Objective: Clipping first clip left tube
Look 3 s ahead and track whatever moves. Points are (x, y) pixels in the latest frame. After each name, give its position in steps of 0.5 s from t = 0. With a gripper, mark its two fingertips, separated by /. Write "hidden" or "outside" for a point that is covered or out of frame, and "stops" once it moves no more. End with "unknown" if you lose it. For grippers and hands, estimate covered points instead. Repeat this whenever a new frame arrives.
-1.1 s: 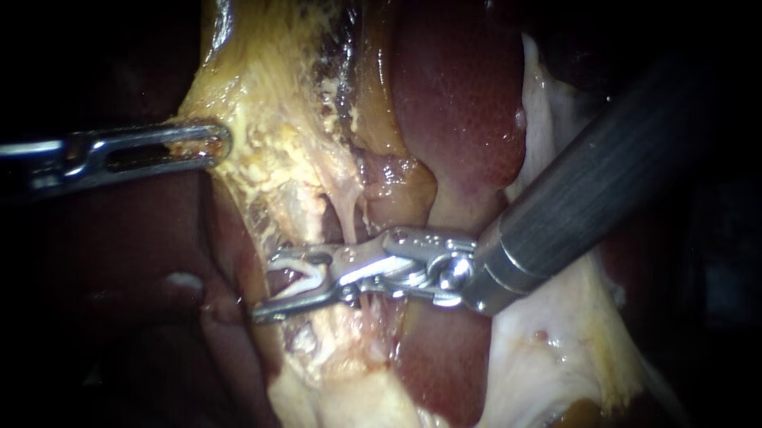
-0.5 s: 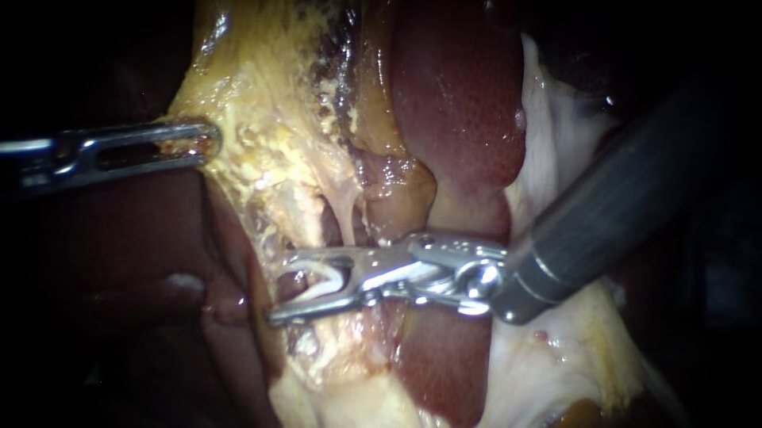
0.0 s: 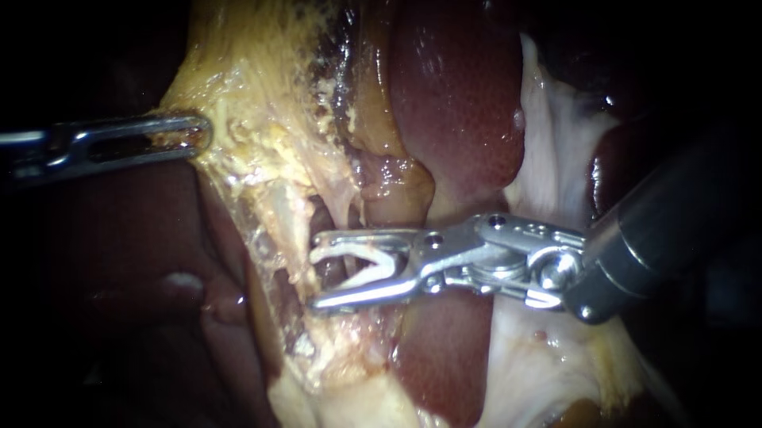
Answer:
white surgical clip: (355, 267) (344, 290) (334, 312) (321, 331) (301, 340) (287, 341) (285, 340)
pale duct tube: (296, 252) (296, 257) (295, 262) (292, 267) (285, 272) (281, 272) (277, 272)
right gripper: (314, 240)/(310, 306) (306, 264)/(304, 328) (298, 287)/(298, 350) (288, 309)/(287, 370) (265, 322)/(263, 383) (248, 333)/(252, 376) (245, 340)/(249, 358)

